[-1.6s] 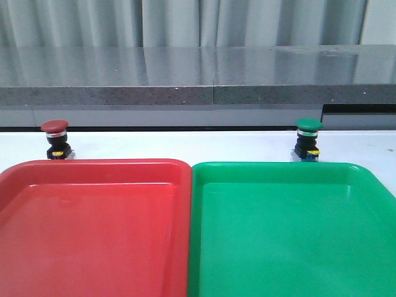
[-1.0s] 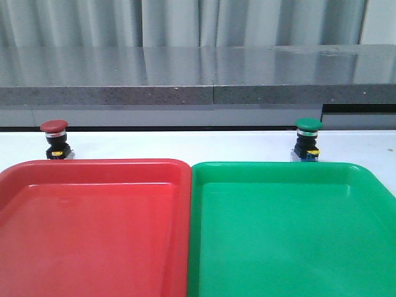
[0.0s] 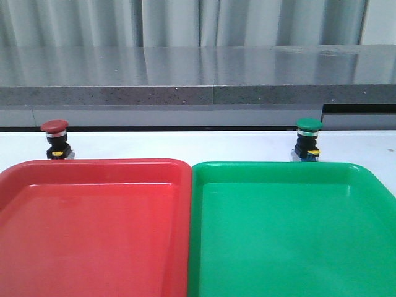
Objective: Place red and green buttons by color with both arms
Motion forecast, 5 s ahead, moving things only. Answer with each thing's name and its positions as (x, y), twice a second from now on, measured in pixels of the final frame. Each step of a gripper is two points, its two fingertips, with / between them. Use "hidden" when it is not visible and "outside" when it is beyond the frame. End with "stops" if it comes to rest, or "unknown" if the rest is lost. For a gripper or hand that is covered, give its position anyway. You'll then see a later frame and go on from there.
red push button: (58, 142) (58, 142) (58, 142) (58, 142) (58, 142) (56, 142) (53, 123) (51, 122) (65, 151) (70, 166) (74, 182)
robot's left gripper: outside outside outside/(40, 41) (41, 110)/(84, 107) (48, 141)/(89, 139) (60, 148)/(79, 147) (49, 97)/(70, 95) (50, 124)/(74, 121) (66, 154)/(90, 151) (71, 183)/(95, 180) (63, 185)/(106, 179)

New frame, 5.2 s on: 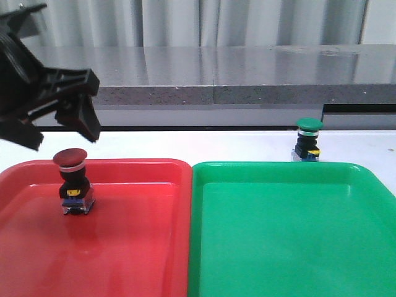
robot's left gripper: (63, 160)/(106, 153) outside/(6, 13) outside stops

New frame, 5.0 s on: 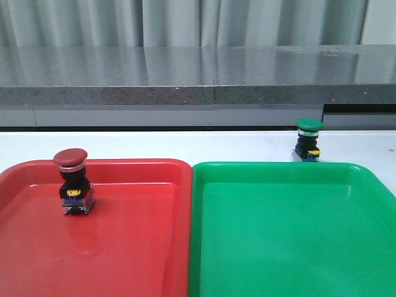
green push button: (307, 142) (307, 142) (307, 142) (307, 142) (307, 142) (307, 140) (308, 138) (309, 135) (320, 120) (323, 123) (300, 156)
robot's right gripper: outside outside outside (324, 45)/(373, 51) (295, 106)/(339, 111) (284, 135)/(325, 139) (282, 138)/(321, 142) (290, 144)/(312, 145) (296, 90)/(320, 92) (297, 129)/(325, 134) (270, 164)/(296, 169)

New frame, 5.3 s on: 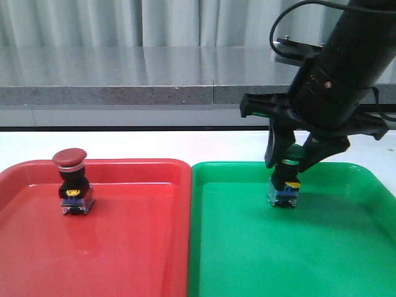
robot's right gripper: (264, 172)/(290, 176) (252, 170)/(302, 178) (292, 49)/(346, 56) outside outside stops

